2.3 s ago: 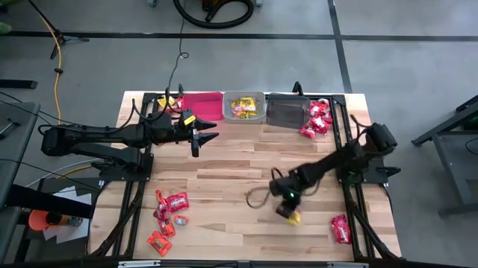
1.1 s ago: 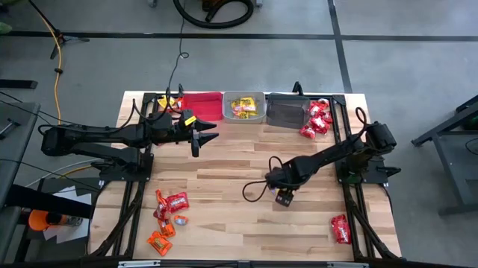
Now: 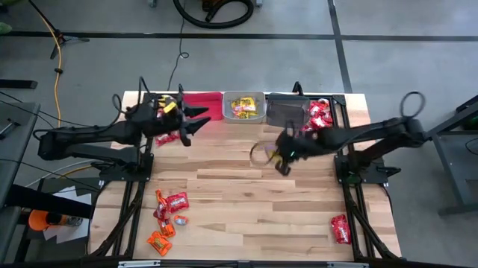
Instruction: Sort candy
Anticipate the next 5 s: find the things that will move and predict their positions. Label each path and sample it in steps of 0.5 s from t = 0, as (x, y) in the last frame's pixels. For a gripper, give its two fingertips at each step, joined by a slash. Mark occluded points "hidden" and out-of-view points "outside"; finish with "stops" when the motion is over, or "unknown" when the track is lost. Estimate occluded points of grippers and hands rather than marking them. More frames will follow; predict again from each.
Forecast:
yellow candy packet: (274, 155) (251, 125) (244, 99) stops
robot's left gripper: (209, 109)/(211, 117) (209, 111)/(211, 119) (209, 111)/(211, 119) (209, 111)/(211, 119) (210, 113)/(212, 121) (210, 112)/(212, 120) (210, 113)/(212, 121) (192, 95)/(199, 99) (165, 89)/(172, 89) (165, 95)/(171, 92) (166, 102)/(171, 98)
robot's right gripper: (278, 154)/(278, 154) (255, 126)/(255, 126) (247, 101)/(247, 101) (246, 103)/(248, 102) (243, 100)/(248, 95) (252, 131)/(253, 124) (250, 136)/(251, 128) (250, 136)/(251, 128) (250, 136)/(251, 129) (250, 138)/(252, 131) (252, 142)/(253, 135)

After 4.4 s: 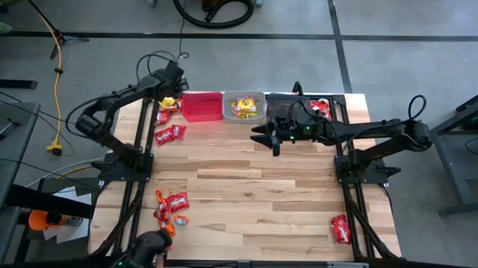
yellow candy packet: (166, 101) (166, 101) (166, 101) hidden hidden hidden (221, 102) (220, 123) (231, 111) (234, 103) (231, 106)
robot's left gripper: (166, 92)/(172, 90) (166, 99)/(171, 95) (163, 99)/(167, 95) (164, 103)/(168, 99) (169, 99)/(169, 99) (176, 69)/(176, 69) (221, 105)/(221, 105) (216, 131)/(216, 131) (231, 112)/(231, 112) (235, 95)/(237, 97) (234, 105)/(237, 111)
robot's right gripper: (250, 138)/(252, 131) (251, 141)/(253, 134) (253, 143)/(254, 136) (253, 144)/(255, 137) (253, 144)/(255, 137) (252, 139)/(254, 132) (251, 126)/(253, 119) (250, 128)/(252, 119) (251, 128)/(252, 119) (252, 123)/(253, 114) (253, 121)/(255, 112)

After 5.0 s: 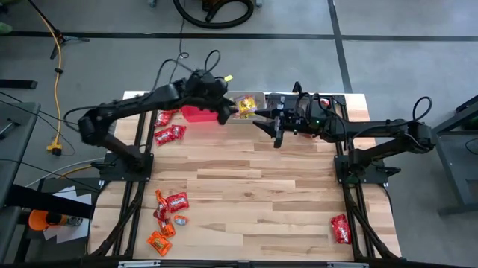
small red candy packet: (338, 221) (338, 221) (338, 221) (338, 221) (338, 221) (338, 221) (339, 220) (324, 210) (267, 168) (251, 137) (264, 120)
robot's left gripper: (234, 105)/(237, 111) (229, 131)/(230, 138) (219, 140)/(219, 148) (219, 140)/(219, 148) (218, 139)/(219, 146) (217, 139)/(219, 146) (217, 140)/(219, 147) (215, 132)/(217, 139) (213, 128)/(215, 135) stops
robot's right gripper: (253, 121)/(255, 112) (253, 121)/(255, 113) (253, 126)/(253, 117) (264, 179)/(264, 174) (324, 227)/(332, 222) (330, 222)/(338, 218) (331, 224)/(339, 219) (324, 220)/(324, 220) (261, 172)/(261, 172) (247, 136)/(247, 136) (265, 100)/(265, 100)

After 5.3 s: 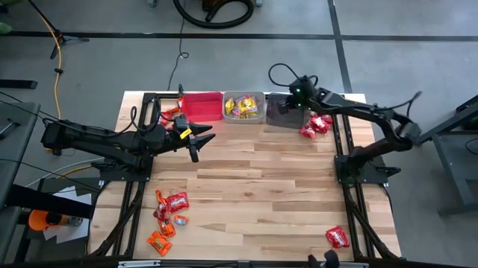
robot's right gripper: (286, 100)/(286, 100) (283, 106)/(291, 103) (315, 101)/(326, 103) (307, 90)/(315, 91) (318, 116)/(323, 110) (318, 127)/(323, 120) (320, 126)/(324, 120) (321, 125)/(321, 125) (315, 125)/(317, 123) (315, 128)/(322, 120) (319, 127)/(322, 123)

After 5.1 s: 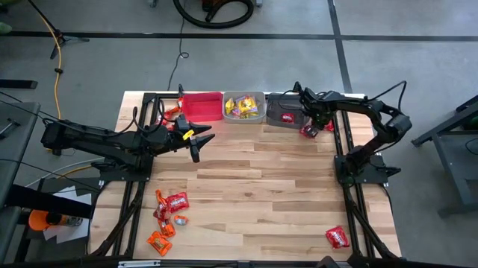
red candy packet: (317, 121) (311, 102) (296, 98) (296, 105) (297, 112) (297, 113) (296, 112) hidden hidden hidden hidden
robot's left gripper: (212, 128)/(215, 135) (212, 129)/(215, 135) (212, 129)/(215, 135) (212, 129)/(215, 135) (212, 128)/(215, 135) (212, 130)/(215, 136) (210, 128)/(213, 134) (167, 131)/(173, 135) (172, 127)/(178, 131) (174, 130)/(179, 134) (178, 135)/(179, 136)
robot's right gripper: (320, 126)/(321, 125) (315, 104)/(315, 104) (297, 102)/(297, 102) (296, 101)/(298, 100) (277, 108)/(280, 105) (254, 147)/(254, 136) (253, 143)/(253, 132) (253, 131)/(255, 121) (253, 133)/(255, 124) stops

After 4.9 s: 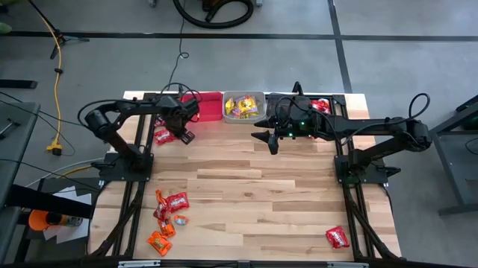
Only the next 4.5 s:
red candy packet: (176, 132) (200, 128) (218, 134) (230, 140) (234, 141) (236, 143) (240, 143) (255, 140) (279, 123) (288, 102)
robot's left gripper: (176, 135)/(177, 136) (198, 133)/(198, 133) (218, 137)/(218, 137) (231, 141)/(231, 141) (234, 144)/(234, 144) (238, 145)/(238, 145) (238, 142)/(238, 147) (212, 133)/(214, 143) (205, 129)/(208, 137) (205, 125)/(208, 134)
robot's right gripper: (252, 134)/(254, 125) (249, 131)/(251, 121) (249, 140)/(248, 129) (245, 143)/(246, 132) (238, 147)/(239, 135) (238, 146)/(238, 140) (239, 144)/(239, 144) (256, 135)/(256, 135) (280, 130)/(280, 130) (291, 100)/(291, 100)

